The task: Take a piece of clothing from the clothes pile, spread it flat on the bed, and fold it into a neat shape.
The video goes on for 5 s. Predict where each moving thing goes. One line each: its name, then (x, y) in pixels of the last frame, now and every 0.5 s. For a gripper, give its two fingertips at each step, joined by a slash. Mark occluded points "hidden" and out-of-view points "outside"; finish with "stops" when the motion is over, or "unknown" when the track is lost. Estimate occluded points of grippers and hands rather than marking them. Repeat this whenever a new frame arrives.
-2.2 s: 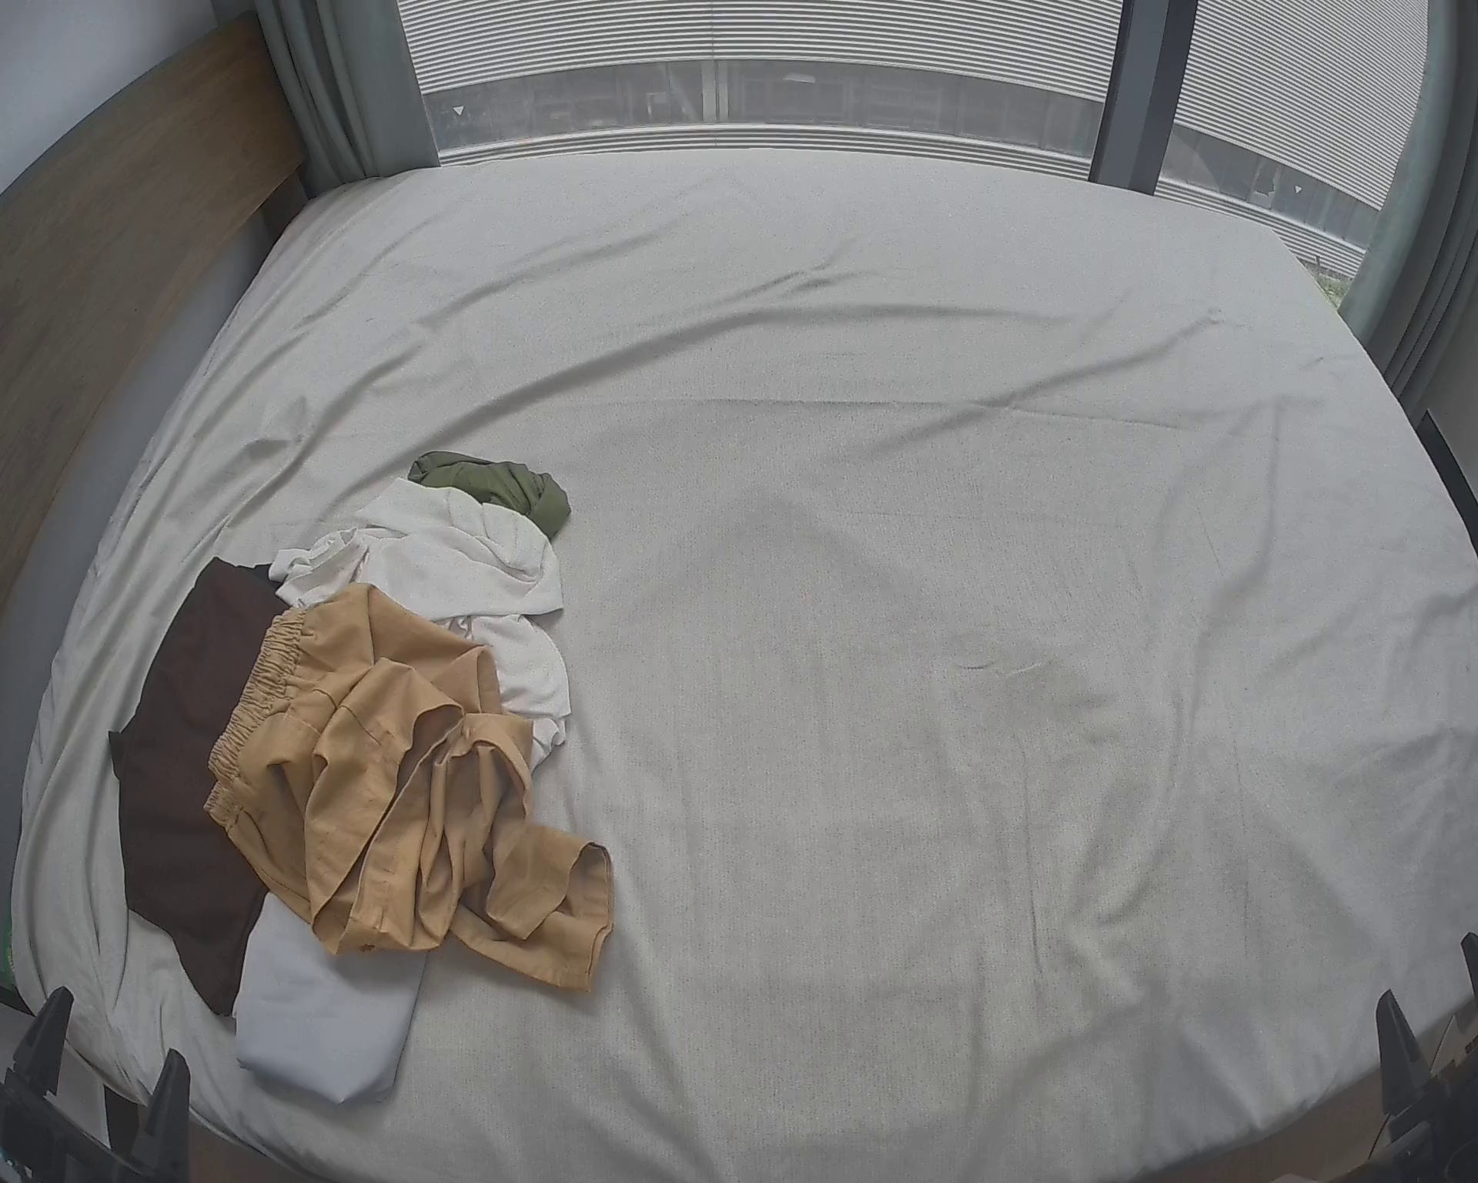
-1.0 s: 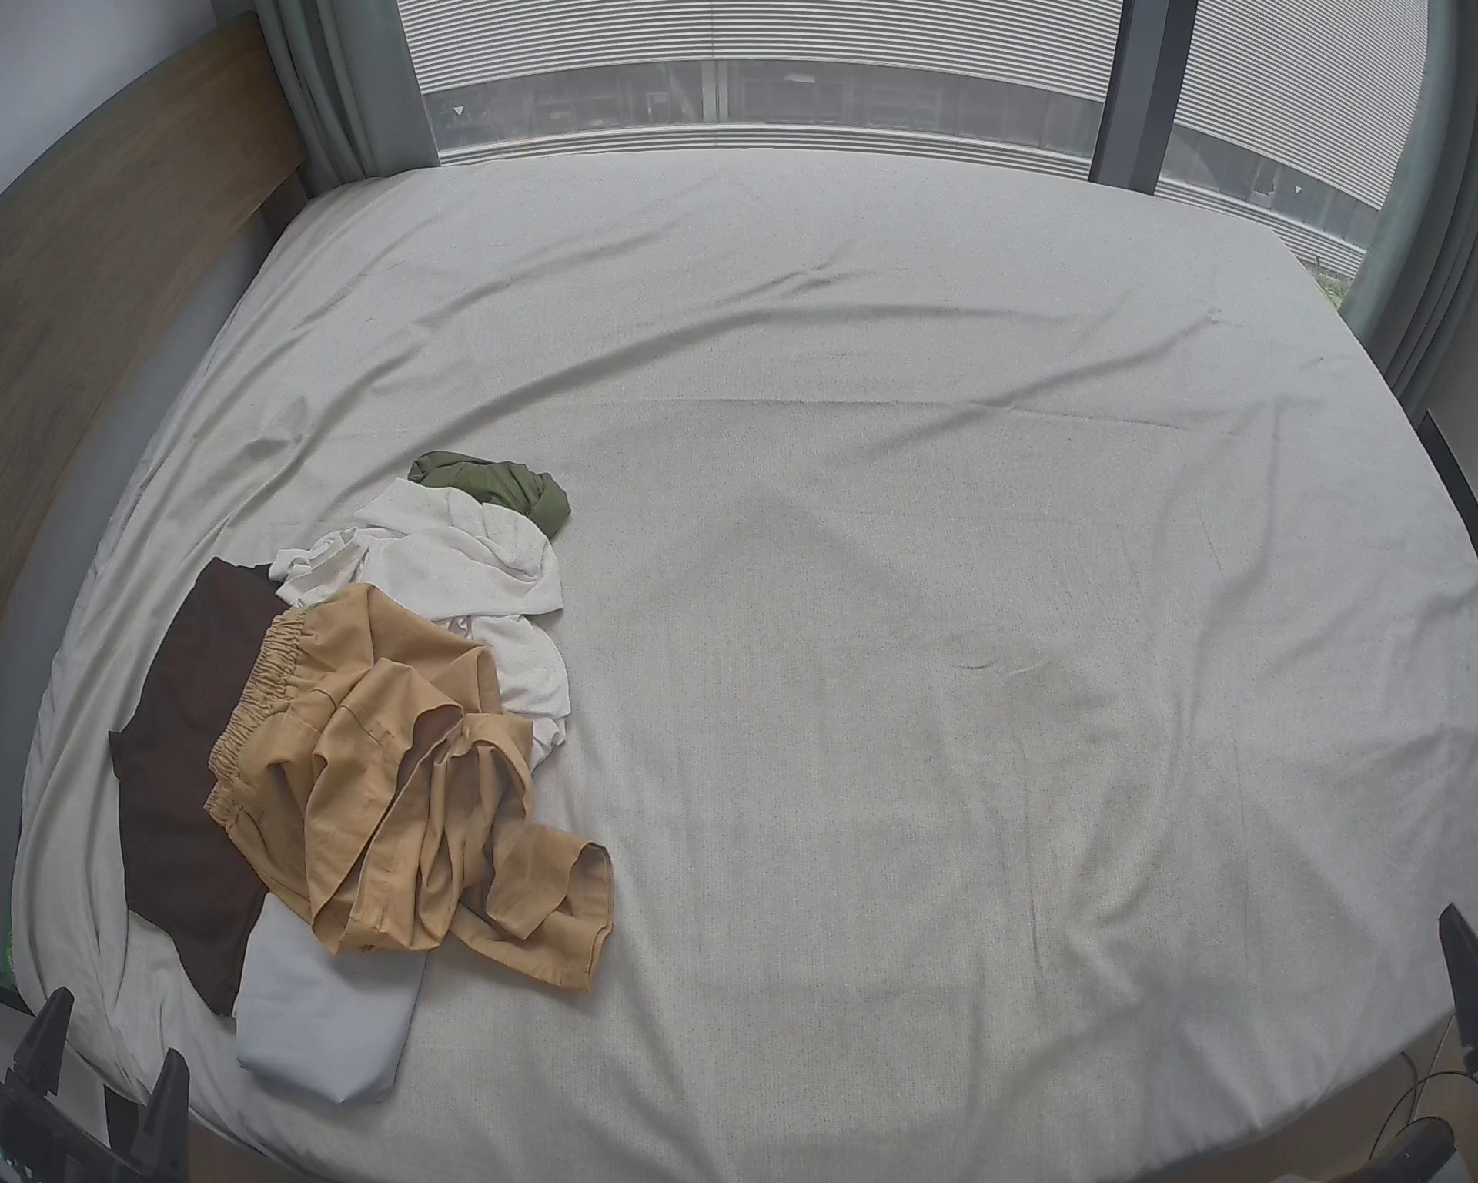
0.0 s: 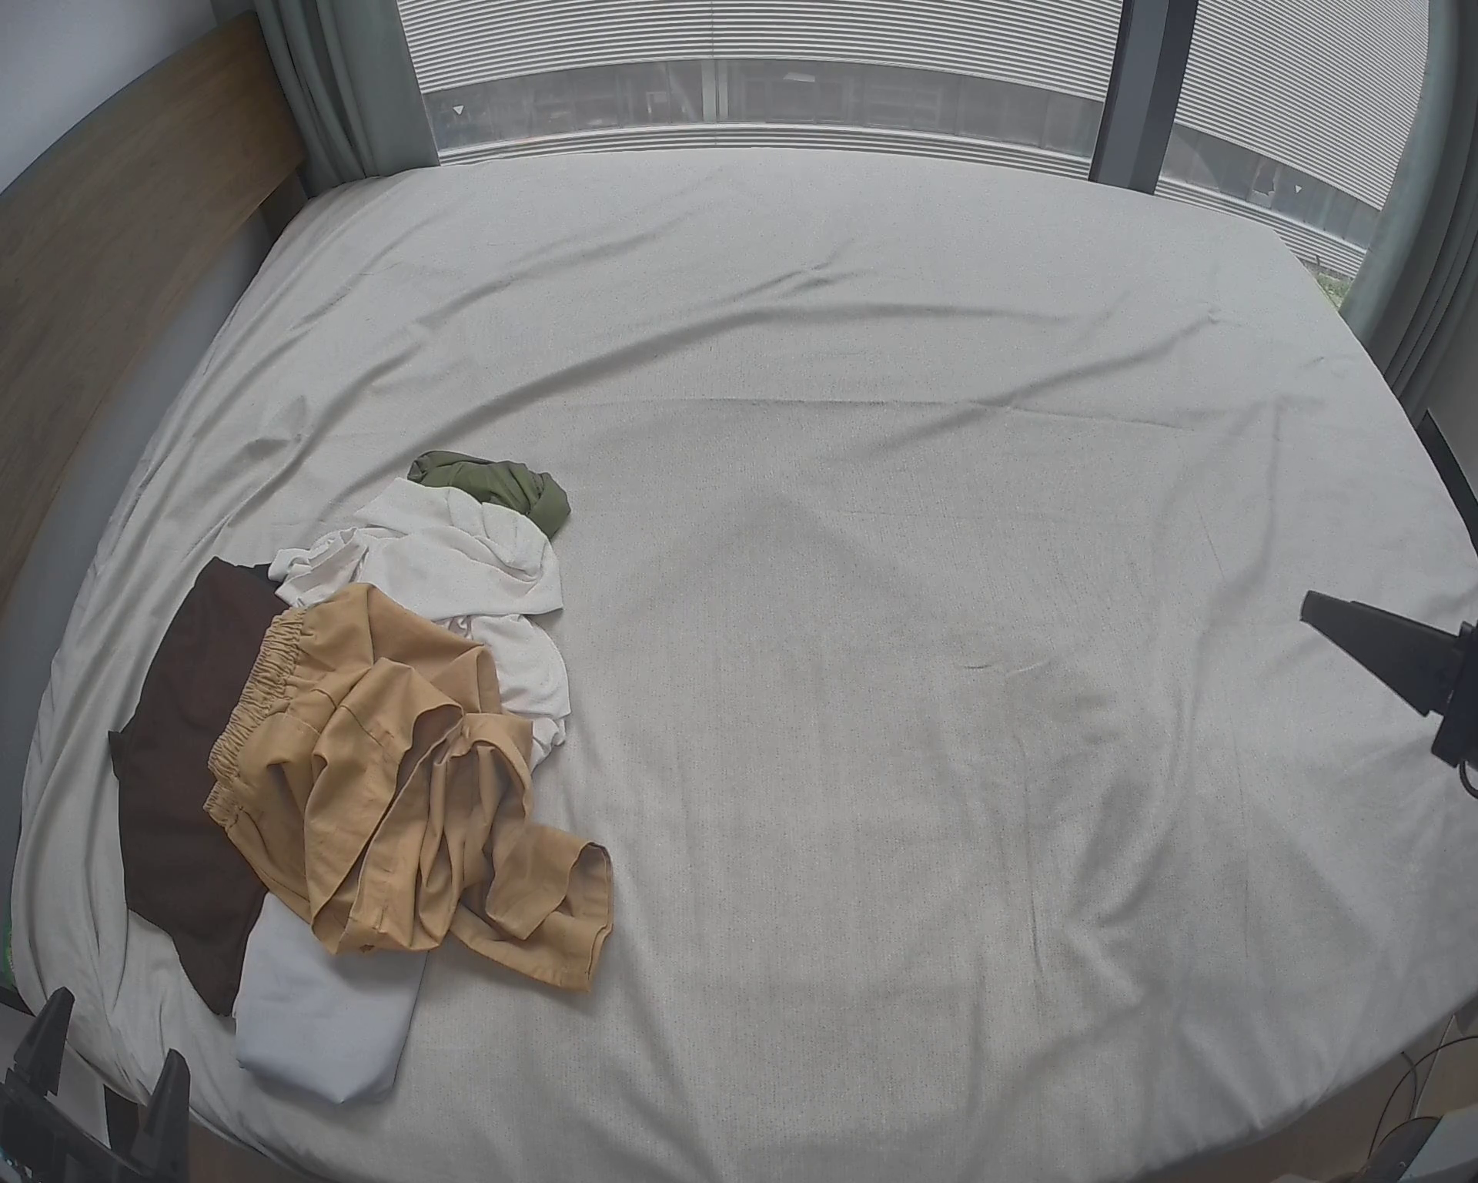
robot's right gripper: (1300, 589)/(1345, 599) (1143, 591)/(1214, 595) (944, 656)/(1044, 642) (812, 728)/(928, 698) (659, 814)/(784, 780) (582, 876)/(704, 839) (528, 916)/(645, 888) (520, 948)/(634, 929) (502, 948)/(615, 935) (549, 928)/(569, 927) (576, 939)/(581, 938)

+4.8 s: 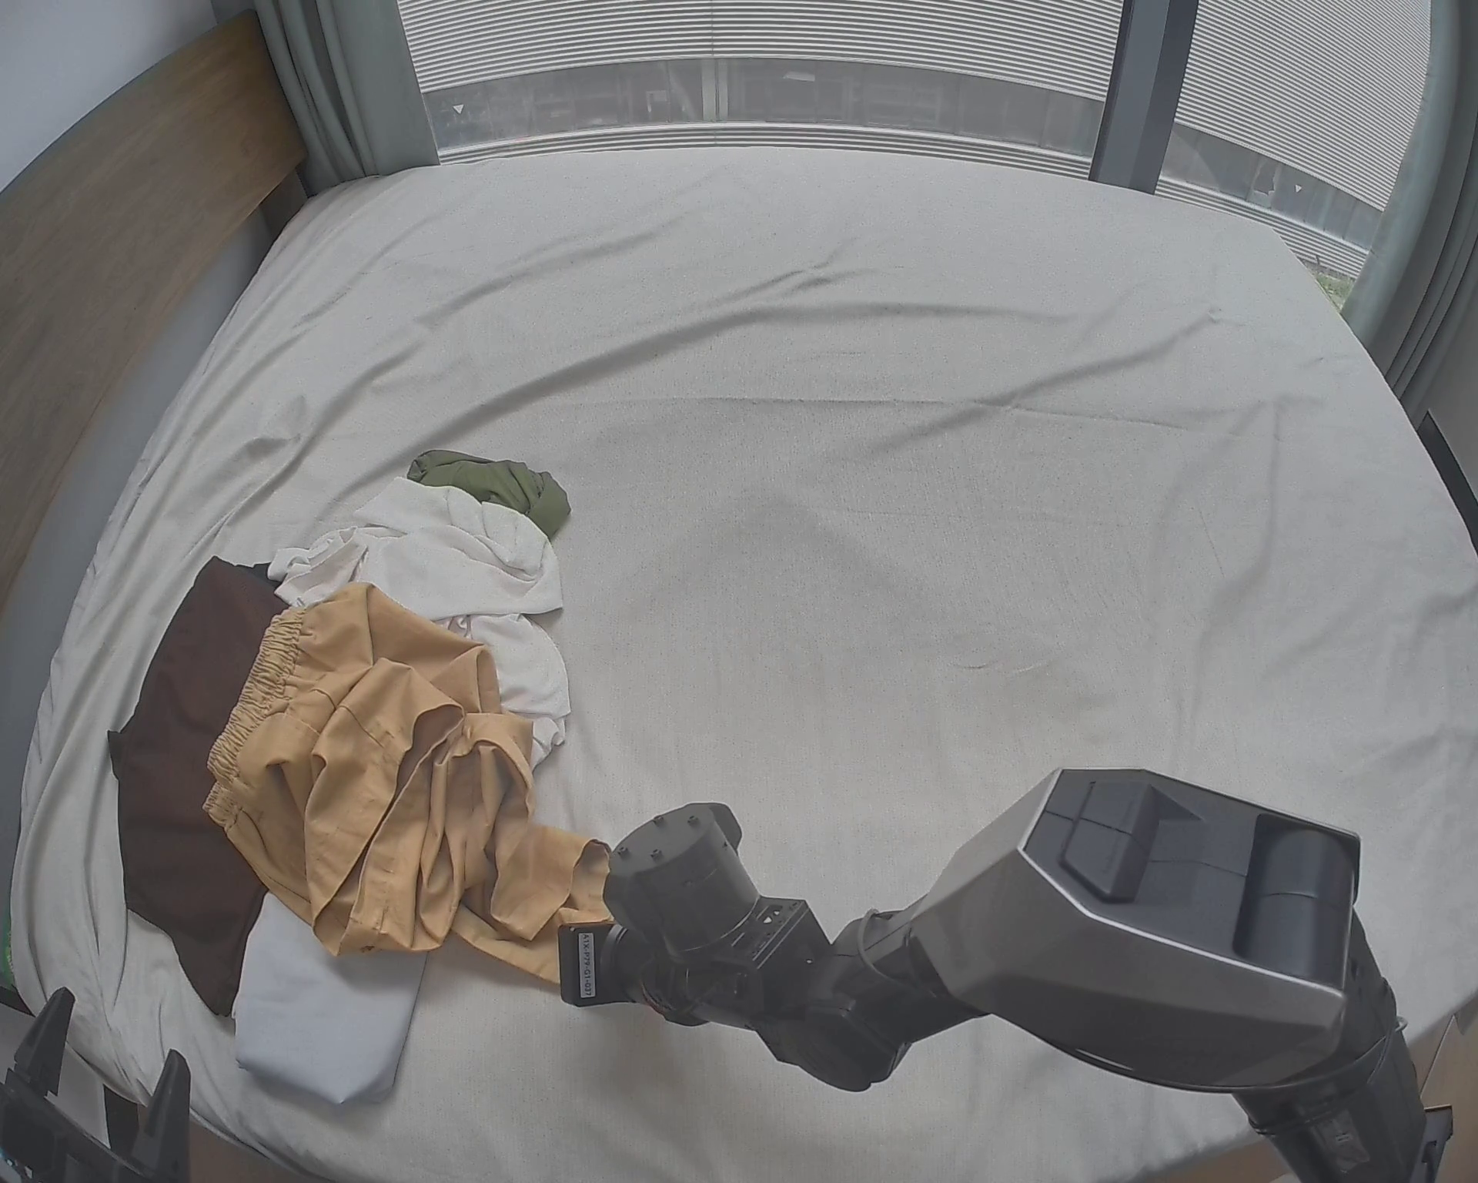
tan shorts: (400, 790) (413, 797) (442, 809) (463, 818) (498, 831) (552, 853) (622, 877) (673, 896) (723, 915) (760, 925) (790, 934)
robot's right gripper: (565, 933)/(570, 933) (619, 941)/(625, 941) (709, 926)/(715, 926) (751, 946)/(757, 946) (813, 950)/(819, 949) (891, 944)/(896, 943) (974, 961)/(979, 960) (1034, 976)/(1038, 976) (1092, 992)/(1096, 991) (1130, 993)/(1135, 992) (1151, 990)/(1155, 989)

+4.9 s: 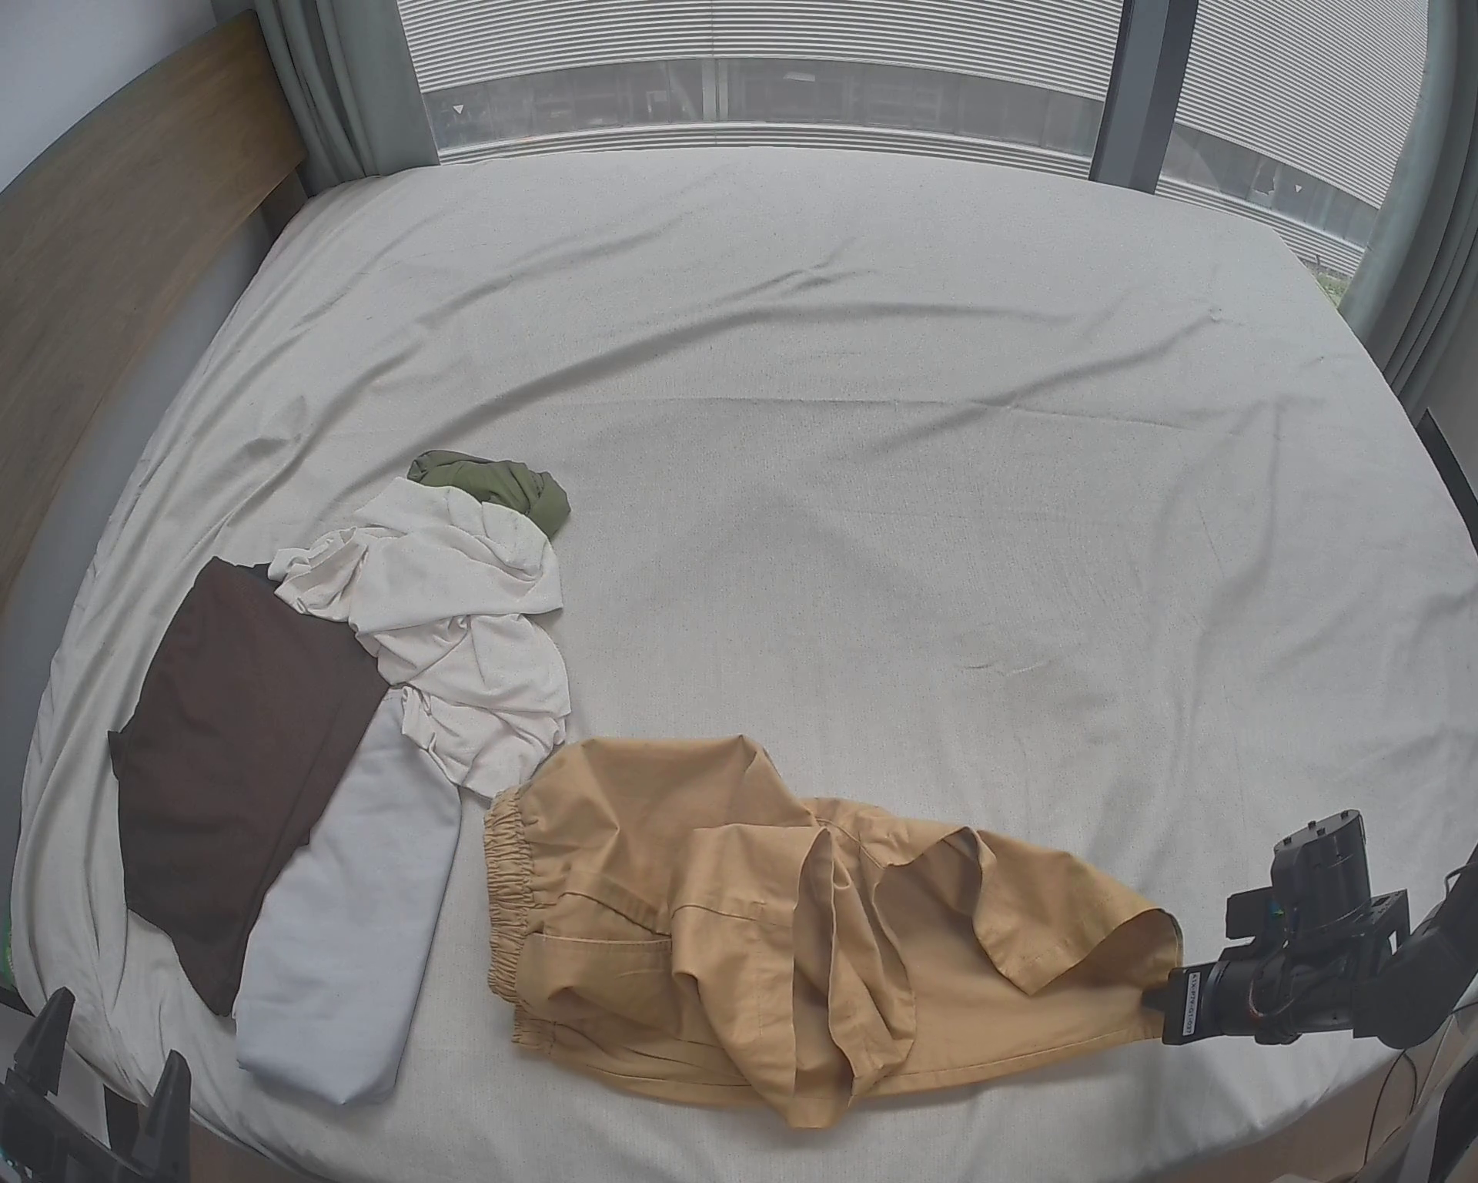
robot's right gripper: (1150, 990)/(1154, 989) (1153, 989)/(1157, 989) (1112, 959)/(1201, 946) (1049, 951)/(1136, 911) (955, 966)/(1046, 909) (862, 981)/(961, 914) (788, 996)/(893, 929) (730, 1001)/(837, 938) (678, 988)/(787, 929) (623, 989)/(732, 929) (601, 1010)/(712, 946)

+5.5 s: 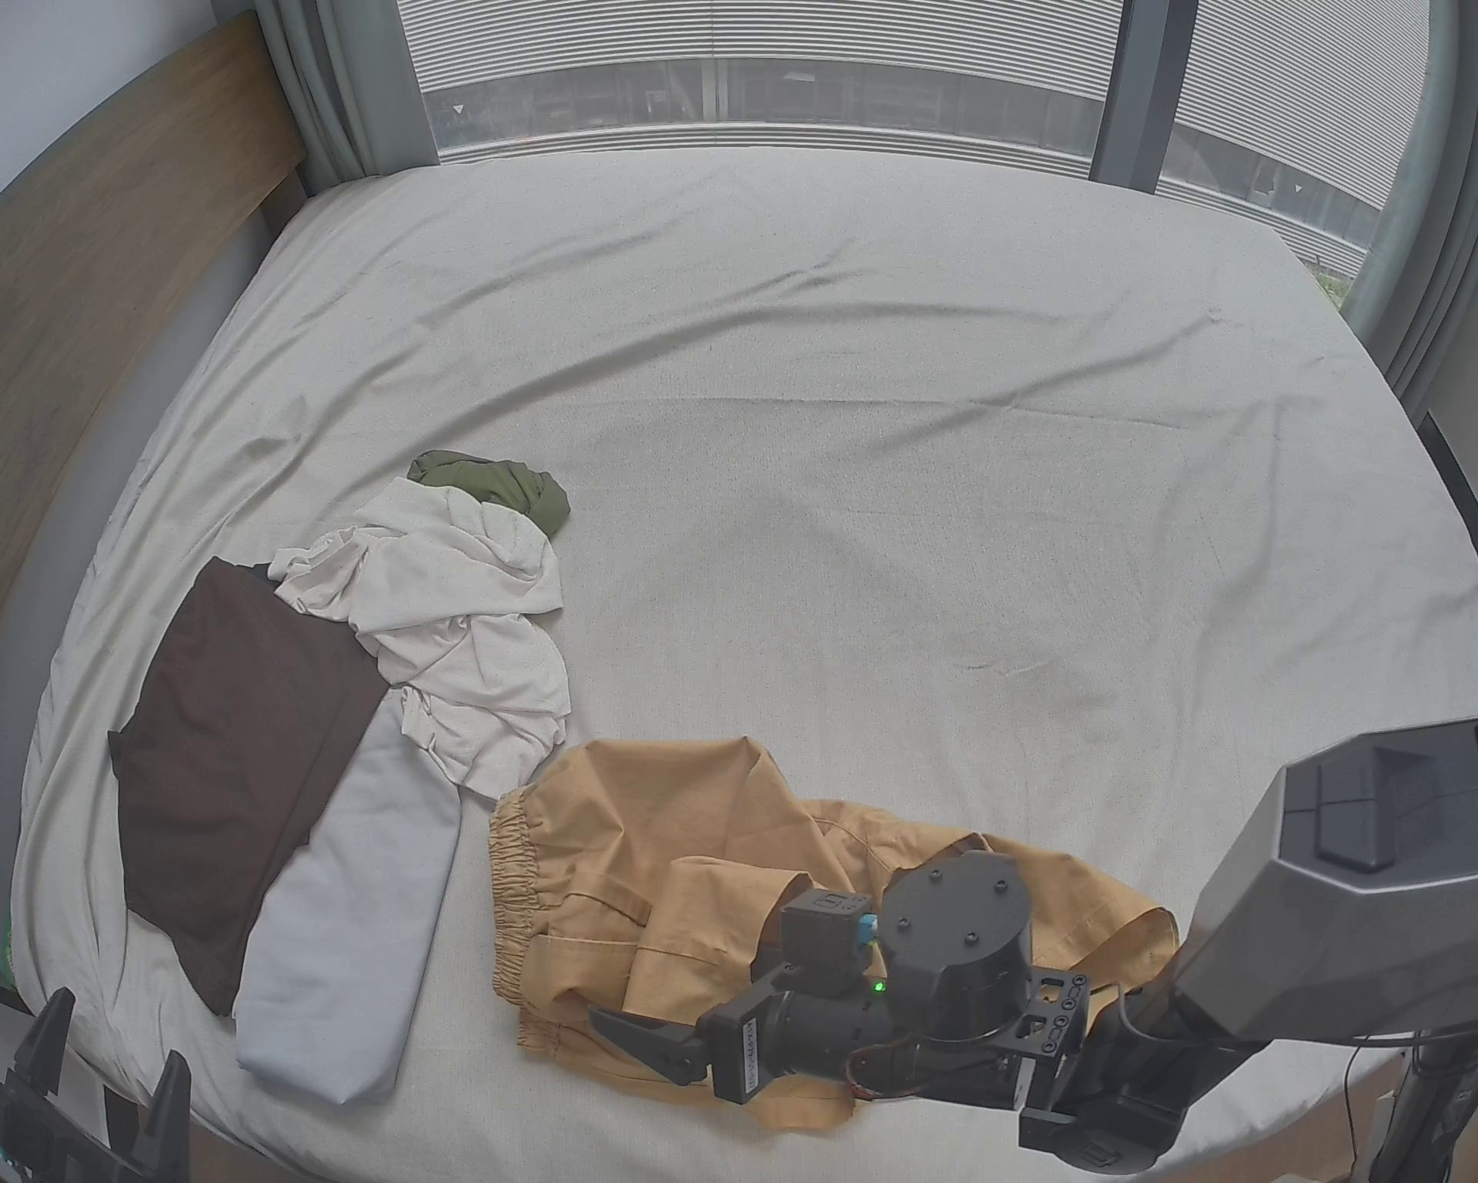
tan shorts: (794, 936) (794, 936) (796, 936) (799, 935) (805, 932) (813, 927) (823, 923) (829, 917) stops
robot's left gripper: (70, 990)/(174, 1053) (70, 990)/(174, 1053) (70, 990)/(174, 1053) (70, 990)/(174, 1053) (70, 990)/(174, 1053) (70, 990)/(175, 1053) (70, 990)/(175, 1054) (70, 990)/(176, 1055) (61, 978)/(170, 1051) outside (170, 676)/(195, 756)
robot's right gripper: (589, 1000)/(700, 941) (605, 979)/(663, 949) (643, 962)/(648, 959) (742, 925)/(747, 923) (841, 875)/(844, 872) (926, 849)/(928, 846) (1020, 796)/(1022, 794) (1063, 763)/(1065, 762) (1076, 751)/(1078, 750) stops

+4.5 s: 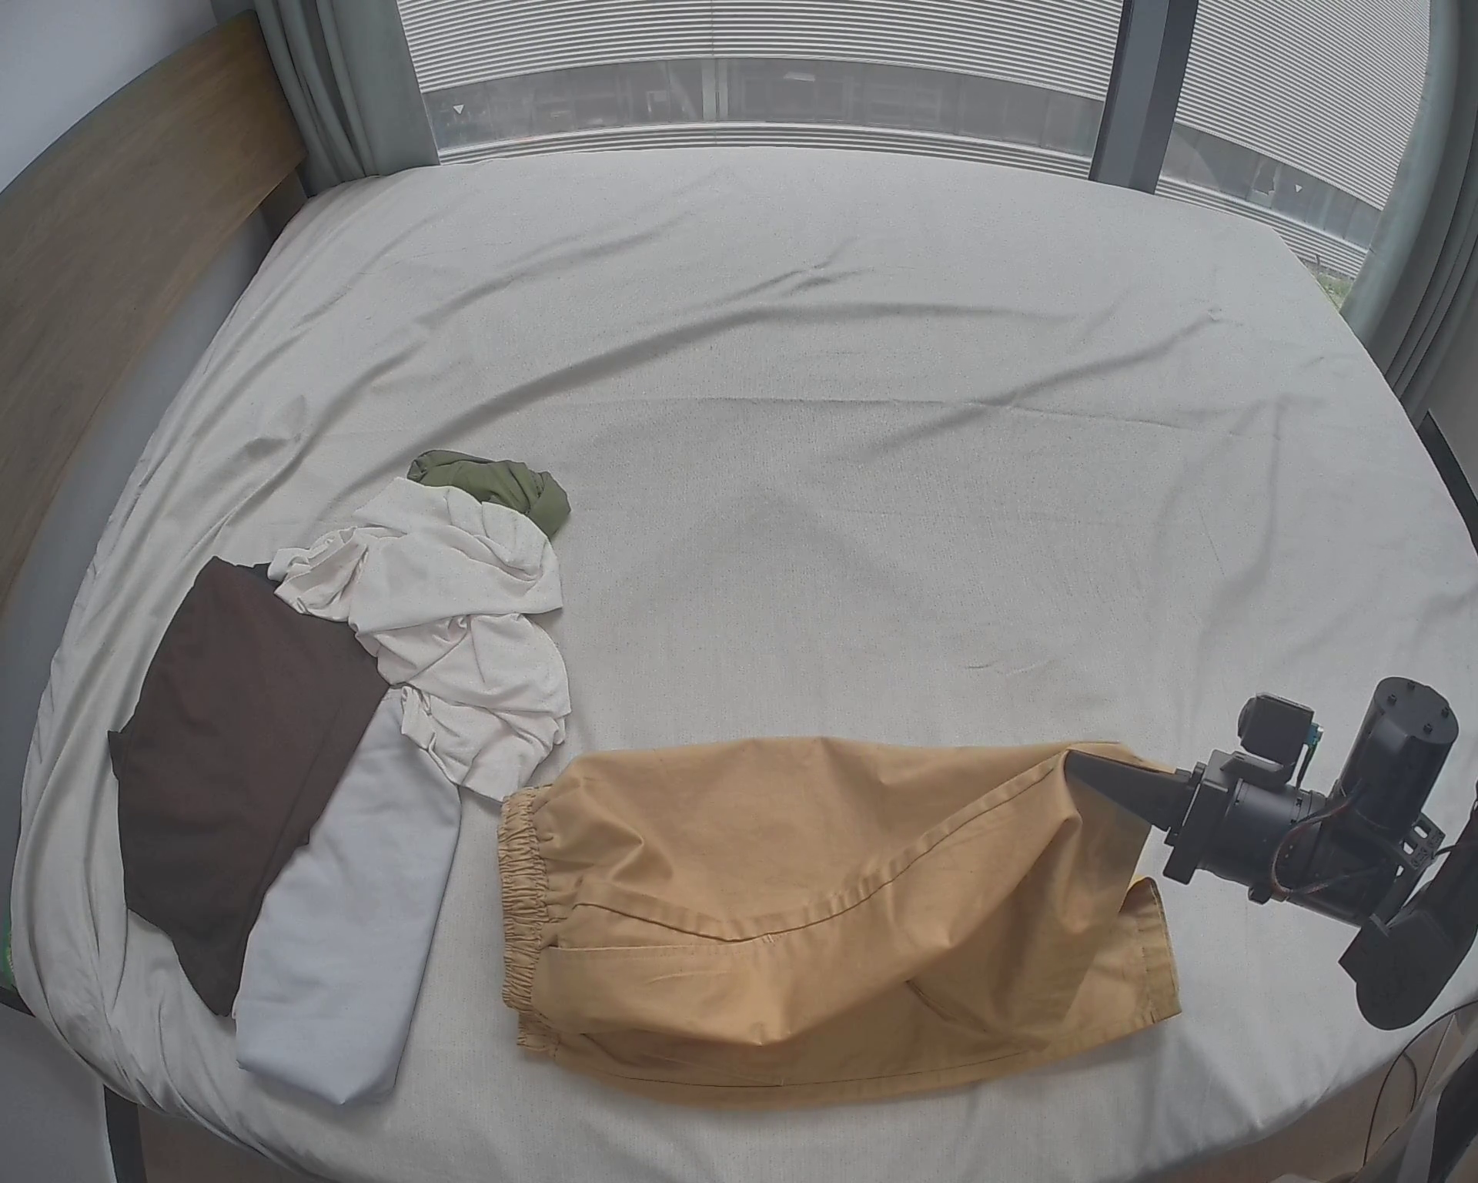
robot's left gripper: outside (170, 676)/(195, 756) (309, 777)/(373, 846) (390, 848)/(462, 894) (430, 908)/(505, 937) (456, 914)/(531, 939) (494, 892)/(565, 911) (533, 940)/(602, 954) (570, 944)/(632, 940) (606, 945)/(665, 945) (638, 959)/(703, 966)

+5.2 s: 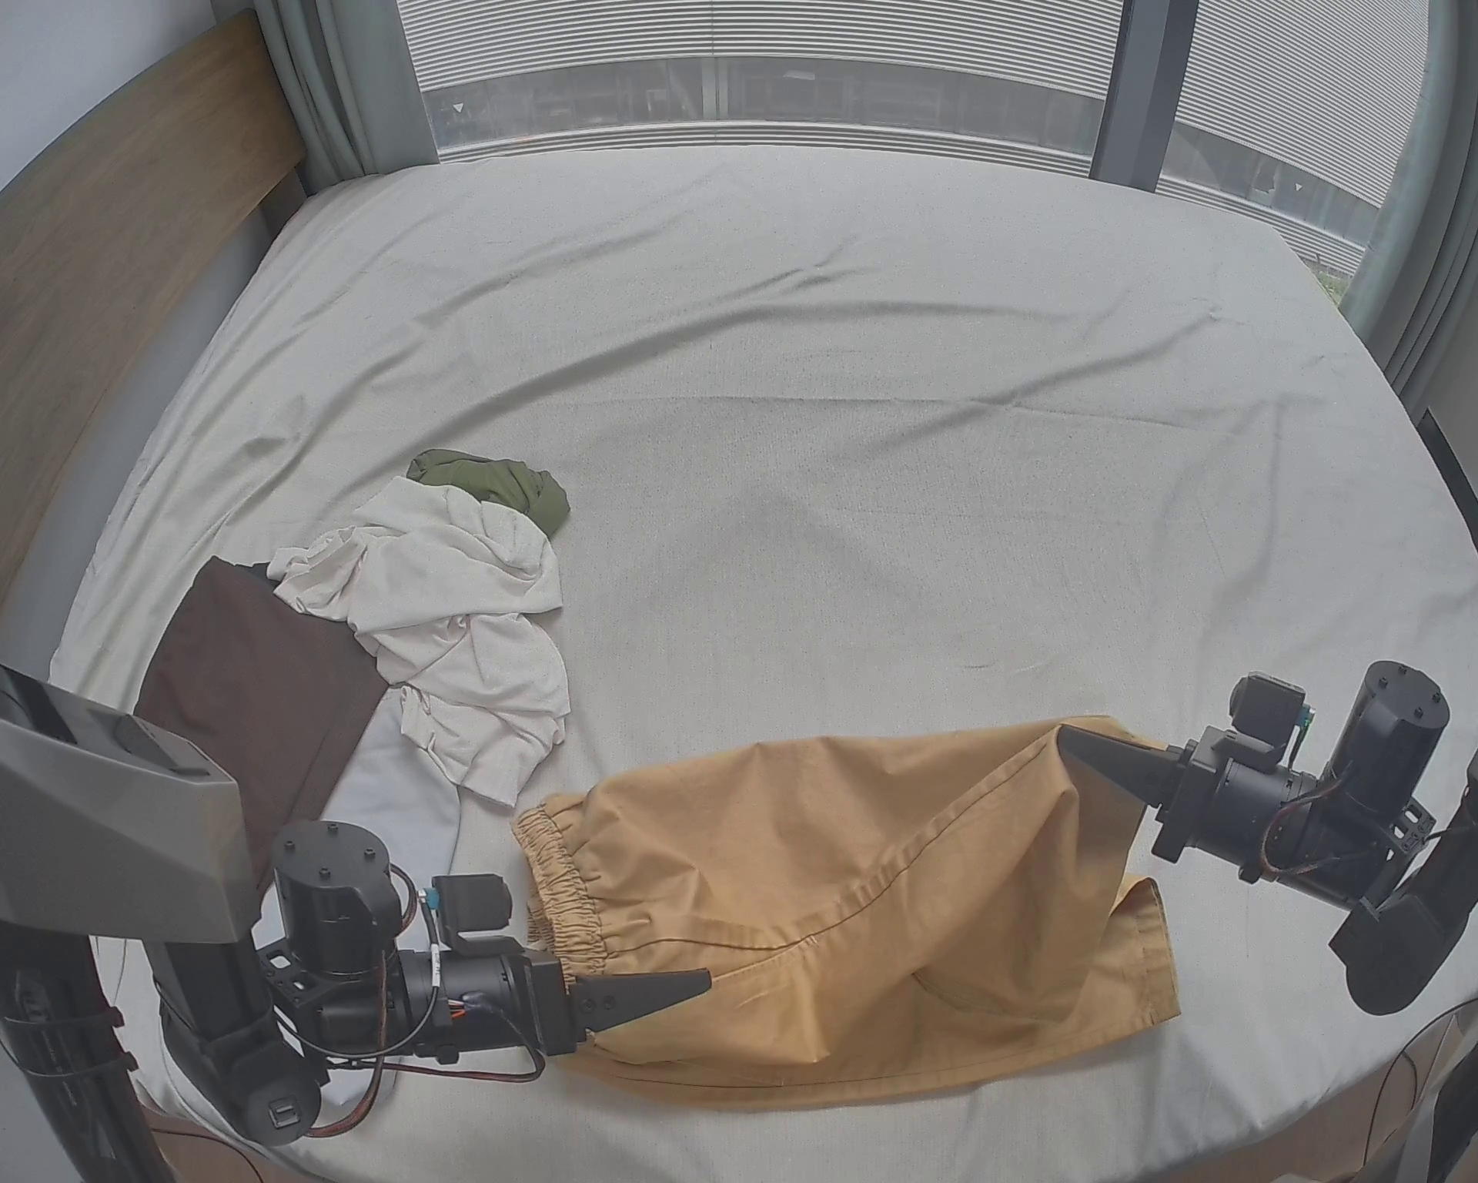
tan shorts: (843, 908) (843, 905) (842, 896) (841, 883) (840, 870) (839, 854) (838, 841) (839, 829) (843, 818) (847, 806) (850, 799)
robot's left gripper: (644, 970)/(703, 985) (662, 968)/(666, 969) (643, 881)/(648, 882) (607, 799)/(611, 801) (573, 773)/(577, 774) (558, 741)/(561, 742) (536, 709)/(540, 710) (526, 695)/(529, 695) (509, 678)/(513, 679) (503, 646)/(506, 646) (516, 634)/(520, 634)
robot's right gripper: (1067, 725)/(1069, 724) (1071, 716)/(1073, 715) (1085, 690)/(1087, 689) (1101, 662)/(1104, 661) (1119, 637)/(1122, 636) (1141, 605)/(1144, 605) (1161, 582)/(1164, 581) (1182, 562)/(1184, 562) (1196, 537)/(1197, 537) (1205, 517)/(1207, 516) (1199, 508)/(1201, 508)

